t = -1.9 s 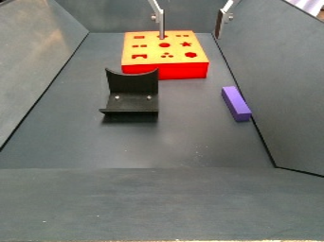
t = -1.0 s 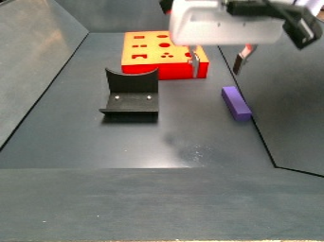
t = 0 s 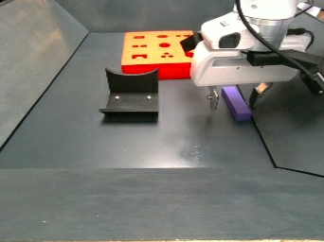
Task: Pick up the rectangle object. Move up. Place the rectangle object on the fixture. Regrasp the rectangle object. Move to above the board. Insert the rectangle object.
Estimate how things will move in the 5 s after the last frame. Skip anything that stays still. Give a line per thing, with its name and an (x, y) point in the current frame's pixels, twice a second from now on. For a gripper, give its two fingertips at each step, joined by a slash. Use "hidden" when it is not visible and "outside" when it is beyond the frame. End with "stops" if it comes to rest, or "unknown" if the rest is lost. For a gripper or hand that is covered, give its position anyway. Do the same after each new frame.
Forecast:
purple rectangular block: (236, 104) (236, 104) (229, 103) (228, 102) (226, 101) (224, 100) (222, 100) (221, 97) (221, 96) (223, 83) (227, 64)
gripper: (214, 108)/(249, 105) (211, 113)/(246, 110) (200, 112)/(234, 110) (199, 106)/(234, 108) (200, 103)/(235, 111) (201, 102)/(235, 111) (211, 103)/(225, 109) (209, 101)/(224, 107) (209, 100)/(223, 106) (211, 87)/(226, 93) (214, 70)/(231, 76)

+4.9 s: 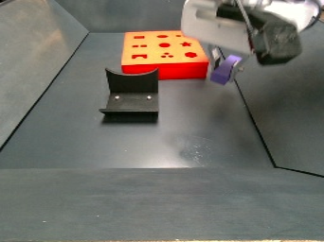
purple rectangular block: (226, 69) (231, 45) (224, 35) (214, 27) (193, 30) (171, 32) (154, 23) (137, 20) hidden hidden hidden
gripper: (213, 73)/(230, 79) (218, 52)/(236, 57) (221, 29)/(241, 33) (201, 34)/(221, 37) (179, 38)/(199, 39) (159, 39)/(179, 41) (142, 33)/(163, 34) (127, 31)/(148, 31) (120, 43)/(140, 42) (123, 74)/(141, 74) (123, 98)/(139, 98)

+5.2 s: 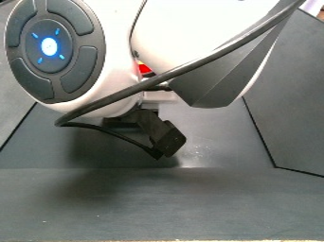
gripper: (122, 98)/(138, 99) (110, 91)/(147, 91) (105, 65)/(145, 66) (103, 37)/(145, 36) (106, 7)/(148, 6) (106, 10)/(148, 6) (106, 10)/(149, 7) (107, 9)/(151, 7) (106, 8)/(152, 4) (106, 7)/(152, 2) (109, 25)/(153, 21)

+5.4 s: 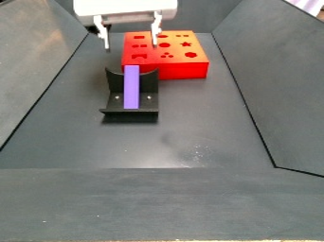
purple rectangular block: (132, 87) (132, 87) (131, 83) (127, 67) (121, 41) (115, 12) hidden hidden hidden hidden hidden
gripper: (112, 50)/(153, 46) (115, 74)/(153, 71) (125, 82)/(141, 80) (119, 62)/(137, 61) (111, 34)/(132, 33) outside outside outside outside outside outside

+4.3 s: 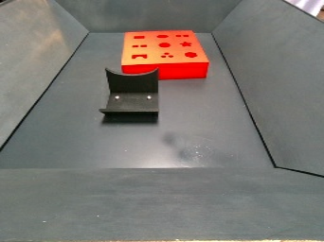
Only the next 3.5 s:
purple rectangular block: hidden hidden hidden (149, 4) (142, 13) (140, 15) (139, 17) (137, 22)
gripper: outside outside outside outside (134, 8)/(147, 8) (133, 11)/(145, 11) (132, 13)/(144, 12) (129, 17)/(141, 16)

